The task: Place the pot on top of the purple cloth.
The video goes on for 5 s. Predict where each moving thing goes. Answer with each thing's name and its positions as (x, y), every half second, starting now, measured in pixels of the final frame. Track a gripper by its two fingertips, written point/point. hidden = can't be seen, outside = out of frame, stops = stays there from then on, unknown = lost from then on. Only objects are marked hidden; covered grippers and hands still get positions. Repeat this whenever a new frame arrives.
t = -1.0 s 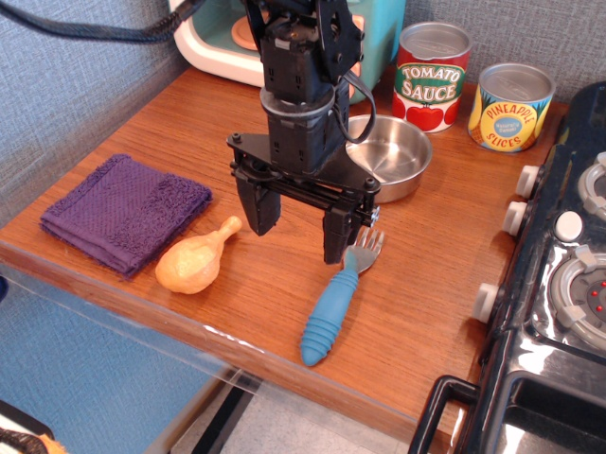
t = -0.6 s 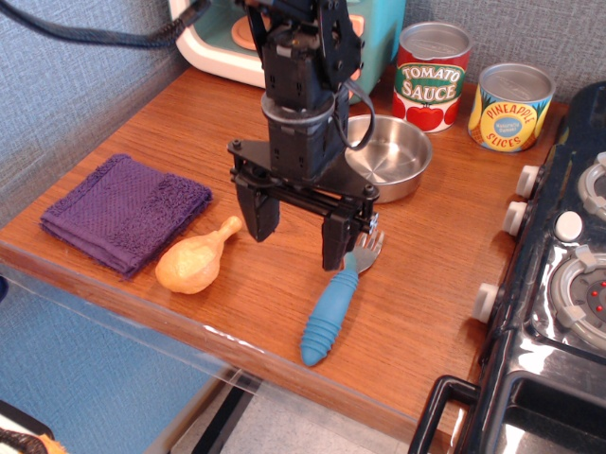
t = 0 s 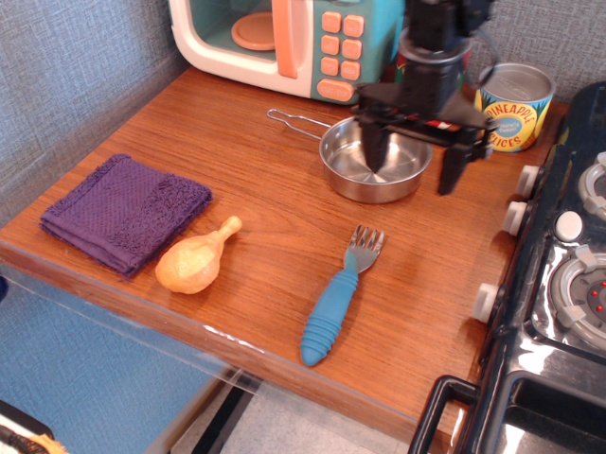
small steel pot with wire handle: (371, 157) (371, 157) (371, 157) (373, 157) (371, 160) (282, 158) (193, 156) (147, 163) (116, 181) (115, 192) (116, 194)
black robot gripper: (375, 171)/(444, 194) (406, 159)/(471, 179) (399, 166)/(462, 184) (412, 178)/(434, 190) (414, 180)/(429, 190) (326, 182)/(341, 191) (239, 184)/(253, 192) (188, 189)/(204, 197) (152, 205)/(170, 215) (145, 215)/(169, 227) (146, 204)/(187, 220)

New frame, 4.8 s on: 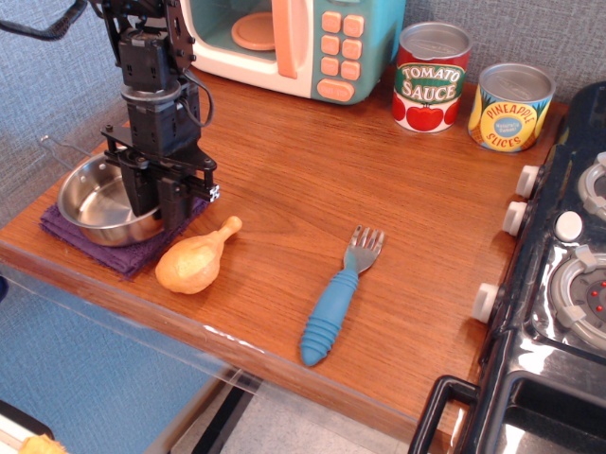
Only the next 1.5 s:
black robot gripper: (141, 214)/(172, 230) (155, 189)/(209, 206) (195, 182)/(258, 203) (217, 181)/(281, 205)

